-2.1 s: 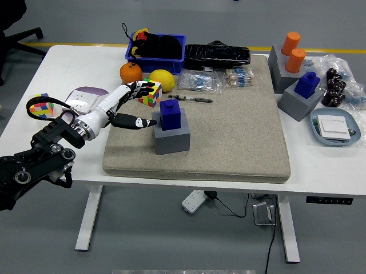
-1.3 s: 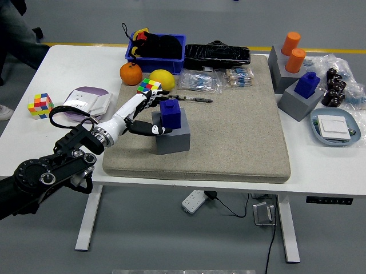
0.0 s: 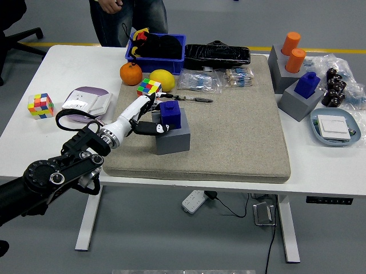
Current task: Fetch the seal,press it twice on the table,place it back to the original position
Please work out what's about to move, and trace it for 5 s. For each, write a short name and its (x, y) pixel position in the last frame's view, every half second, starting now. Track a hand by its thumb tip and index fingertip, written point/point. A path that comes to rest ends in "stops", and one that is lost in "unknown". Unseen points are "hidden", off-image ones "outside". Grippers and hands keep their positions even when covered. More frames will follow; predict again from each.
blue block seal: (170, 116) (170, 115) (164, 106) (140, 87) (120, 109) (123, 126) (125, 130) (126, 131) (126, 131) (133, 114) (144, 87)
white and black robot hand: (174, 127)/(173, 96) (174, 124)/(172, 95) (169, 113)/(165, 85) (144, 95)/(135, 67) (125, 116)/(118, 91) (130, 132)/(122, 109) (131, 135)/(123, 113) (132, 138)/(122, 116) (133, 137)/(123, 116) (138, 122)/(129, 97) (148, 96)/(139, 67)

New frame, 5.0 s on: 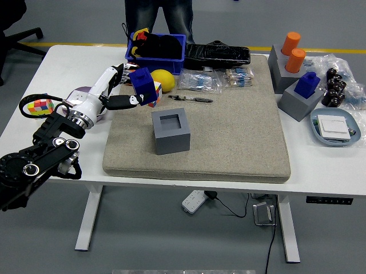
blue block seal: (144, 87) (163, 104) (170, 113) (172, 112) (172, 113) (171, 113) (171, 114) (173, 114) (170, 116) stops
white and black robot hand: (148, 96)/(139, 67) (168, 113)/(163, 86) (174, 122)/(172, 96) (176, 121)/(174, 95) (176, 122)/(174, 96) (175, 122)/(174, 96) (174, 124)/(174, 97) (177, 124)/(178, 98) (174, 127)/(176, 92) (169, 116)/(163, 82) (150, 96)/(134, 66)

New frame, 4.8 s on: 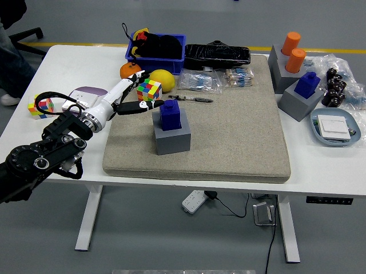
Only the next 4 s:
white and black robot hand: (164, 102)/(150, 72) (129, 87)/(110, 57) (113, 80)/(90, 50) (107, 75)/(83, 45) (102, 71)/(78, 41) (100, 69)/(76, 40) (97, 68)/(74, 41) (100, 69)/(78, 41) (101, 70)/(79, 42)

